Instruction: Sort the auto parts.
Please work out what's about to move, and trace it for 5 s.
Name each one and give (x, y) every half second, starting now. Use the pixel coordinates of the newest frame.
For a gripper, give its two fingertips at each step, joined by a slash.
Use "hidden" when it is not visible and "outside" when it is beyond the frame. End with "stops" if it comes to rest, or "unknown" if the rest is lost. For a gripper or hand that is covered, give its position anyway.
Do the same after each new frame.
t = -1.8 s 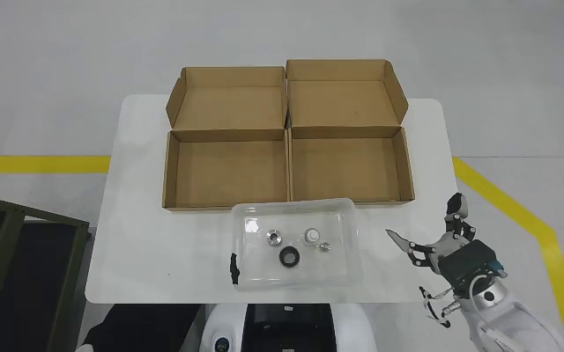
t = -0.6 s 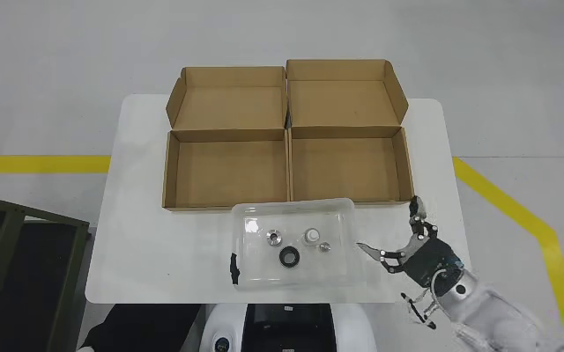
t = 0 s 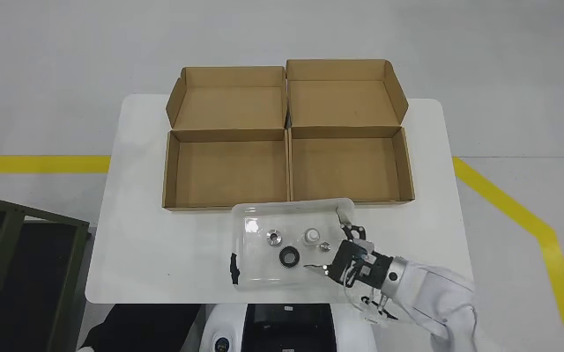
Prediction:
white spray bottle: (311, 237) (311, 237) (312, 236) (312, 235) (308, 227) (309, 207) (325, 186) (321, 182) (313, 182) (323, 169) (320, 169)
robot's right gripper: (305, 268)/(334, 209) (299, 269)/(321, 212) (299, 255)/(314, 218) (303, 242)/(309, 226) (295, 238)/(303, 218) (303, 214)/(313, 190) (321, 196)/(336, 167) (301, 198)/(316, 171) (310, 183)/(323, 167) (313, 171)/(325, 159) (306, 166)/(316, 154)

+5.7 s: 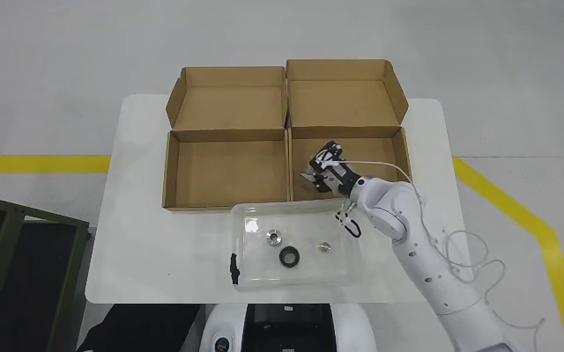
yellowish part with metal stem: (324, 247) hidden hidden hidden hidden hidden hidden (299, 232) (316, 206) (329, 187) (309, 204)
robot's right gripper: (300, 176)/(323, 152) (298, 179)/(336, 135) (293, 243)/(312, 180) (314, 273)/(322, 212) (322, 268)/(328, 217) (323, 258)/(326, 232) (319, 248)/(320, 240) (301, 237)/(303, 228) (312, 202)/(316, 191) (327, 193)/(333, 177) (287, 209)/(294, 193)

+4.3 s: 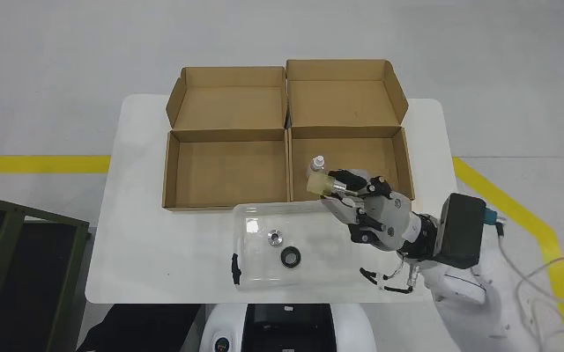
yellowish part with metal stem: (330, 187) (322, 193) (291, 219) (316, 205) (354, 181) (354, 175) hidden hidden hidden hidden (346, 188)
robot's right gripper: (326, 190)/(331, 176) (315, 193)/(321, 176) (278, 226)/(285, 211) (303, 213)/(309, 203) (346, 182)/(351, 175) (342, 174)/(347, 168) (338, 172)/(343, 167) (338, 173)/(342, 167) (333, 178)/(343, 164) (327, 184)/(352, 145) (309, 232)/(333, 173)

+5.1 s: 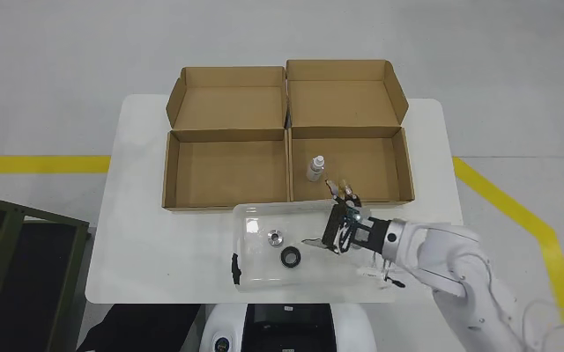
black cylindrical sleeve: (291, 257) (291, 257) (291, 257) (291, 257) (290, 256) (288, 253) (286, 248) (283, 237) (285, 228) (285, 213) (285, 198)
robot's right gripper: (304, 244)/(326, 183) (292, 276)/(305, 216) (291, 276)/(299, 222) (288, 276)/(295, 227) (284, 272)/(288, 238) (282, 270)/(285, 244) (279, 261)/(284, 233) (273, 247)/(283, 216) (274, 249)/(288, 207) (275, 232)/(293, 184) (281, 212)/(303, 162)

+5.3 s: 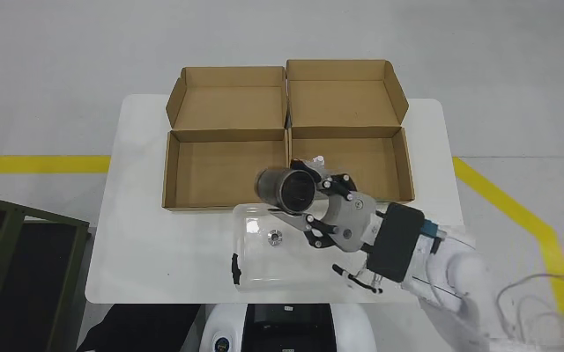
black cylindrical sleeve: (285, 189) (263, 191) (245, 184) (236, 174) hidden hidden hidden hidden hidden (239, 179) (239, 179)
robot's right gripper: (272, 207)/(293, 163) (250, 208)/(265, 177) (234, 196)/(247, 171) (225, 185)/(237, 163) (225, 186)/(237, 166) (225, 186)/(240, 161) (211, 197)/(238, 145) (218, 241)/(234, 175) (246, 268)/(256, 204) (261, 259)/(266, 223) (269, 253)/(274, 224)

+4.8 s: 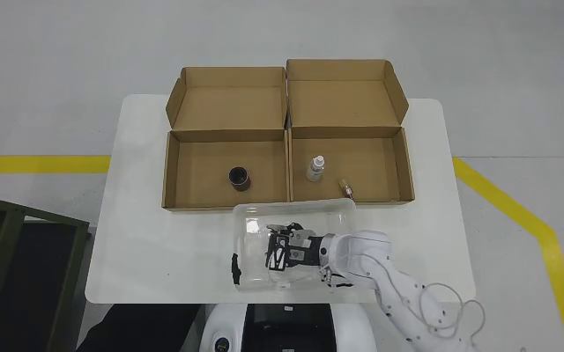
silver metal bushing: hidden hidden (272, 238) (257, 229) (256, 209) (284, 189) (312, 169) (279, 173) (256, 166) (258, 168) (261, 169)
robot's right gripper: (266, 254)/(272, 225) (270, 250)/(275, 224) (266, 243)/(269, 228) (250, 238)/(255, 220) (244, 216)/(252, 194) (266, 204)/(278, 175) (303, 179)/(317, 149) (267, 181)/(277, 158) (245, 173)/(253, 154) stops

